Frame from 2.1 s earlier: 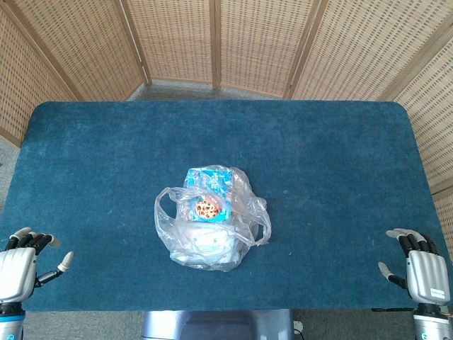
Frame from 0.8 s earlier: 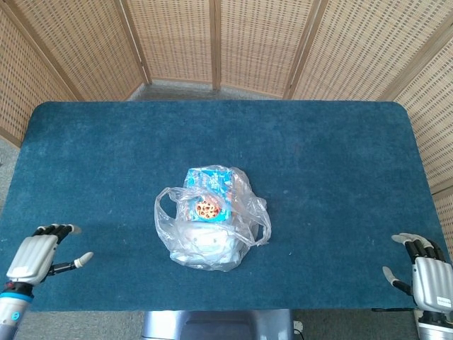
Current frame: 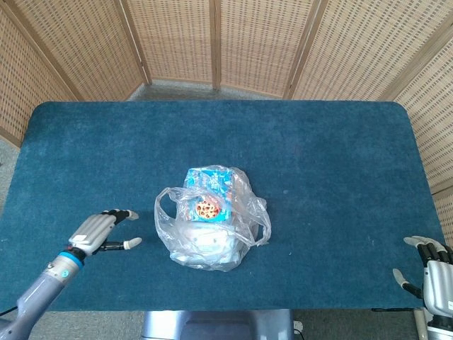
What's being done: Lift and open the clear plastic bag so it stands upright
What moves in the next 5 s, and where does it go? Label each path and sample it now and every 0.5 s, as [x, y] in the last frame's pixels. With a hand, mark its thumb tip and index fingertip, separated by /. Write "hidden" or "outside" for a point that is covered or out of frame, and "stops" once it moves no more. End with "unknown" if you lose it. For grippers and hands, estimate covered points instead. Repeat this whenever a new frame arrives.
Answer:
left hand: [141, 240]/[138, 217] [176, 227]/[179, 205] [193, 212]/[205, 189] [204, 209]/[220, 198] [213, 208]/[226, 199] [216, 189]/[239, 199] [190, 168]/[227, 186] [175, 161]/[213, 179] [167, 156]/[202, 175] [160, 157]/[195, 175] [159, 162]/[192, 181]
right hand: [394, 270]/[404, 239] [402, 275]/[414, 244] [405, 276]/[417, 246] [405, 276]/[418, 246] [406, 277]/[419, 247] [409, 278]/[424, 249] [409, 278]/[423, 248] [404, 274]/[417, 244] [397, 266]/[409, 236] [374, 247]/[384, 213] [338, 228]/[346, 190]

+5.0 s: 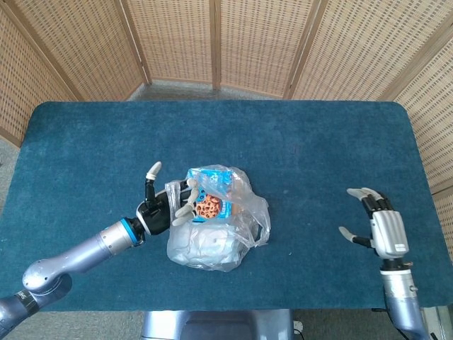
left hand: [159, 163]/[193, 181] [152, 157]/[187, 175] [153, 155]/[188, 173] [158, 157]/[192, 175] [158, 162]/[191, 181] [157, 164]/[190, 184] [156, 152]/[192, 172] [173, 146]/[209, 167] [179, 147]/[213, 169] [174, 156]/[205, 176] [160, 163]/[191, 182]
right hand: [340, 228]/[348, 191] [317, 228]/[321, 188] [295, 225]/[297, 184] [277, 221]/[280, 179] [273, 218]/[277, 176] [279, 221]/[282, 178] [279, 225]/[281, 182] [285, 222]/[288, 178] [272, 215]/[276, 172] [269, 213]/[274, 170] [277, 219]/[280, 176]

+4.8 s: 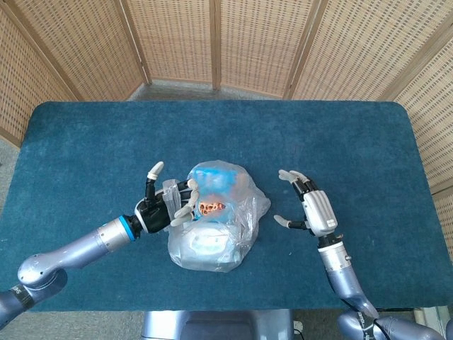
clear plastic bag: [217, 217] [216, 217] [216, 217] [216, 216] [215, 216] [215, 216] [215, 215] [217, 213] [223, 210] [229, 206] [235, 204]
blue cookie box: [213, 195] [213, 195] [213, 195] [214, 195] [214, 194] [214, 194] [214, 194] [215, 193] [217, 195] [219, 196] [224, 198]
left hand: [162, 163]/[193, 183] [156, 162]/[188, 182] [168, 156]/[200, 176] [171, 154]/[202, 175] [174, 152]/[205, 173] [176, 147]/[207, 169] [174, 143]/[206, 164] [174, 142]/[206, 163] [170, 139]/[204, 160] [170, 138]/[205, 159] [177, 143]/[208, 164]
right hand: [275, 216]/[279, 173] [280, 224]/[282, 180] [255, 227]/[255, 182] [247, 222]/[251, 175] [247, 215]/[253, 168] [250, 212]/[253, 169] [244, 202]/[251, 159] [256, 188]/[265, 152] [282, 172]/[295, 137] [303, 162]/[319, 126] [316, 159]/[333, 121]

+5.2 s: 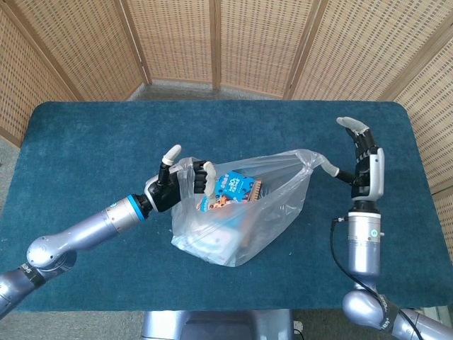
clear plastic bag: [237, 203] [238, 204] [240, 205] [242, 206] [241, 208] [239, 211] [240, 212] [241, 212] [242, 211] [242, 207] [239, 204]
left hand: [179, 146]/[210, 166] [174, 150]/[218, 171] [171, 156]/[222, 169] [188, 168]/[232, 175] [206, 172]/[247, 178] [226, 171]/[265, 178] [241, 171]/[277, 180] [256, 169]/[289, 183] [252, 156]/[278, 179] [239, 142]/[266, 170] [224, 134]/[254, 164]
right hand: [320, 159]/[337, 120] [323, 161]/[338, 122] [326, 164]/[341, 125] [327, 165]/[343, 124] [314, 165]/[328, 122] [292, 167]/[303, 121] [287, 165]/[298, 120] [280, 169]/[290, 121] [281, 166]/[293, 122] [286, 166]/[302, 123] [300, 168]/[319, 124]

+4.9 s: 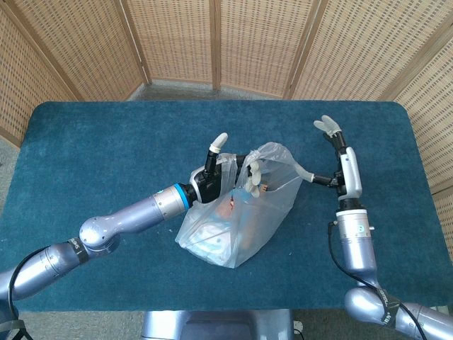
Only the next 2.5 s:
clear plastic bag: [240, 204] [236, 203] [232, 204] [228, 202] [228, 197] [231, 189]
blue cookie box: [233, 198] [234, 198] [234, 197] [232, 193] [231, 186] [231, 177]
white wipes pack: [210, 238] [210, 238] [210, 237] [213, 235] [218, 228] [224, 220]
left hand: [226, 135]/[255, 164] [218, 131]/[248, 161] [214, 127]/[249, 157] [213, 124]/[248, 154] [216, 123]/[245, 146] [219, 124]/[241, 140]
right hand: [295, 167]/[314, 123] [318, 172]/[340, 128] [331, 191]/[352, 144] [336, 203]/[357, 157] [337, 207]/[358, 162] [338, 209]/[360, 164]

